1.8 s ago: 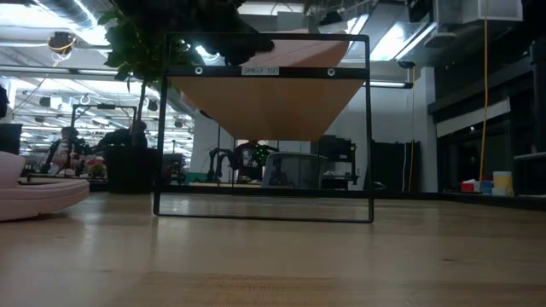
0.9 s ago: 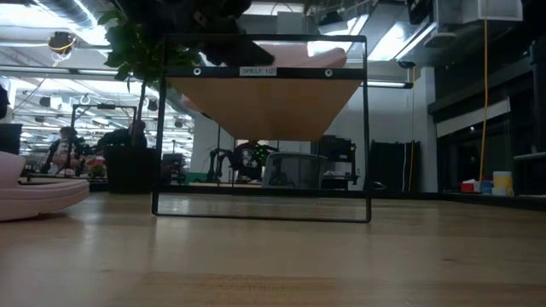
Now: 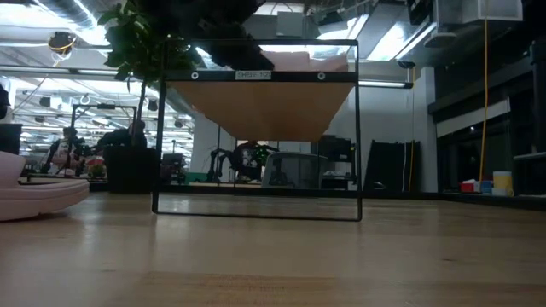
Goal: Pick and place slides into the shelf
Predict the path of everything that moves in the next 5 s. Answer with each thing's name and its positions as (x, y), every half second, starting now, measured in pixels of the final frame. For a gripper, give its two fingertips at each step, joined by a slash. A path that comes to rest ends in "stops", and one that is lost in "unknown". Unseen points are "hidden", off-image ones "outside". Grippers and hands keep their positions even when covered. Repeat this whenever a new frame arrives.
pink slide sandal: (269, 85) (271, 95) (274, 96) (278, 96) stops
robot's left gripper: (271, 69)/(271, 69) (279, 82)/(277, 81) (281, 81)/(280, 80) (281, 83)/(280, 82) (278, 88)/(276, 87) (269, 83)/(266, 81) (254, 64)/(251, 61) (221, 30)/(217, 23) (182, 30)/(176, 17) (166, 39)/(161, 28) (131, 22)/(124, 7)

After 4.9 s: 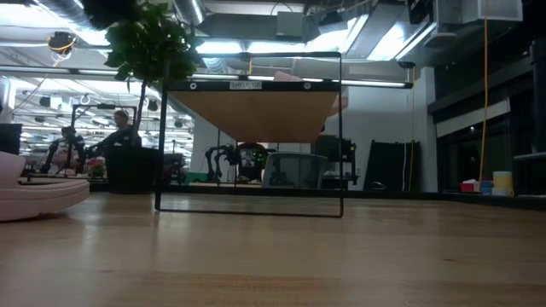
robot's left gripper: (140, 21)/(134, 7) outside outside outside outside outside outside outside outside outside outside

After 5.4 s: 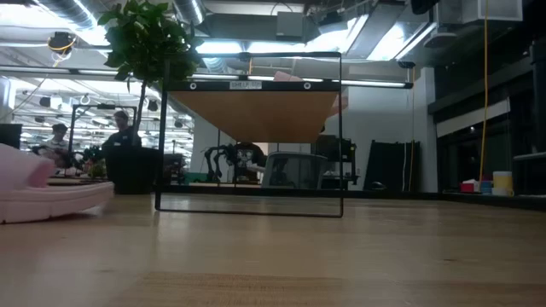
pink slide sandal: (43, 189) (47, 188) (49, 188) (53, 187) (53, 187) (53, 186) (56, 171) (71, 81) (68, 30) (91, 10) (137, 5)
robot's left gripper: outside outside outside (15, 153)/(6, 159) (21, 156)/(9, 164) (23, 157)/(22, 158) (19, 157)/(18, 157) (43, 85)/(43, 85) outside outside outside

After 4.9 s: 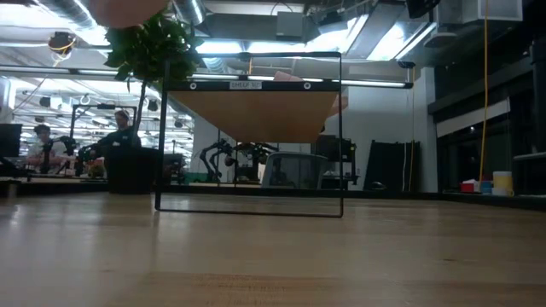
pink slide sandal: (128, 3) (171, 11) (209, 18) (242, 26) (252, 33) (262, 42) (265, 53) (266, 60) (266, 65) (265, 75) (267, 79)
robot's left gripper: outside outside outside (251, 16)/(251, 16) (255, 22)/(255, 22) (265, 43)/(265, 43) (269, 52)/(269, 52) (269, 54)/(269, 54) (269, 60)/(269, 60) (273, 70)/(273, 69) (276, 67)/(275, 65)

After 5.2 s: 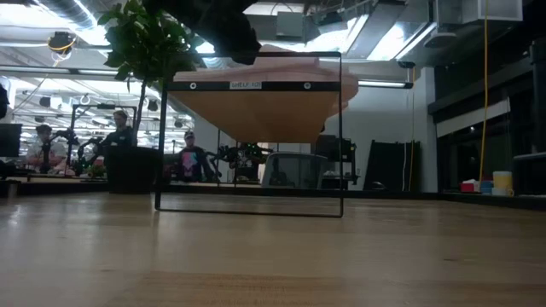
robot's left gripper: (275, 68)/(274, 67) (259, 63)/(256, 62) (223, 6)/(221, 2) (204, 21)/(202, 17) (164, 20)/(161, 14) (157, 59)/(154, 53) (153, 74)/(148, 67) stops
robot's right gripper: outside outside outside outside outside outside outside outside outside (467, 28)/(464, 30) (446, 56)/(444, 58)

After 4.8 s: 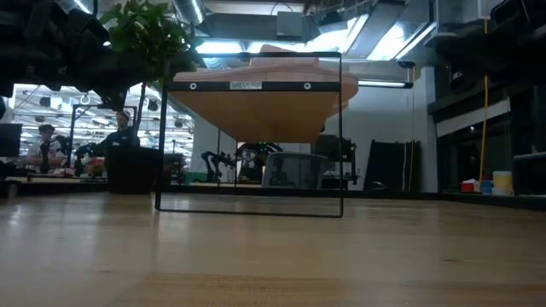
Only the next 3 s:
robot's right gripper: (436, 52)/(434, 53) (459, 51)/(456, 52) (464, 61)/(462, 63) stops

